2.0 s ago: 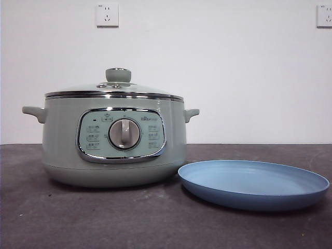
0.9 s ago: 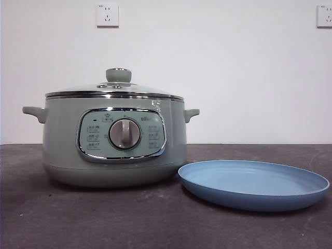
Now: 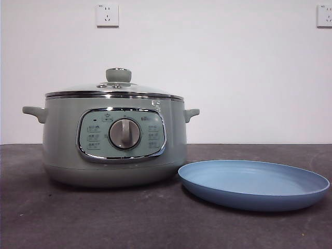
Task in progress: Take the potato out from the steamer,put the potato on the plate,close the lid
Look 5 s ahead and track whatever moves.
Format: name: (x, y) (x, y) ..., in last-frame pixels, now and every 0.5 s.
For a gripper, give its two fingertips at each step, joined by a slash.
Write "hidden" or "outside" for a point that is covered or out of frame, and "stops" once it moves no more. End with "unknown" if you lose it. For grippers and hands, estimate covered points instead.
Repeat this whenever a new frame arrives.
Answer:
glass steamer lid with knob: (115, 89) (115, 89) (115, 89) (115, 89) (115, 89) (115, 89) (116, 89) (111, 73) (73, 18) hidden hidden
left gripper: outside outside (60, 14)/(85, 2) (101, 57)/(132, 46) (107, 81)/(137, 76) (111, 79)/(131, 77) (112, 78)/(131, 77) (107, 58)/(126, 56) outside outside outside
right gripper: outside outside outside outside outside outside outside outside (236, 0)/(253, 20) (168, 0)/(195, 39) (103, 70)/(146, 86)

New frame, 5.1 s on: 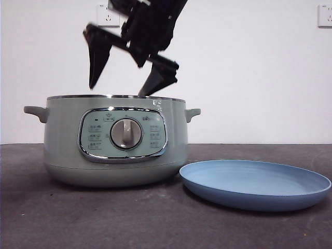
glass steamer lid with knob: hidden hidden hidden hidden hidden hidden hidden (33, 1) (74, 21) (107, 60) (114, 80)
orange-brown potato: hidden hidden hidden (151, 38) (233, 46) (266, 123) (250, 172) stops
left gripper: outside outside outside outside outside outside outside outside outside (102, 44)/(123, 41) (110, 67)/(129, 65)
right gripper: (91, 89)/(138, 97) (101, 126)/(144, 130) (115, 109)/(141, 113) (143, 29)/(170, 34) (226, 39)/(255, 38) (260, 117)/(292, 114) (242, 169)/(271, 165) (239, 167)/(288, 166) (248, 98)/(303, 109) (283, 31)/(329, 52) (312, 1)/(331, 23)

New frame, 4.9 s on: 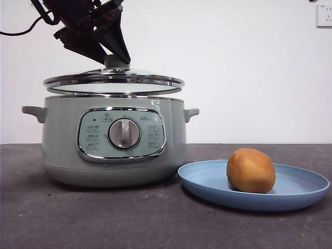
glass steamer lid with knob: (114, 79) (115, 84) (116, 89) stops
left gripper: (110, 65)/(129, 63) (111, 71)/(130, 69) (113, 79)/(132, 77) (110, 77)/(133, 73) (105, 67)/(135, 60) outside outside outside outside outside outside

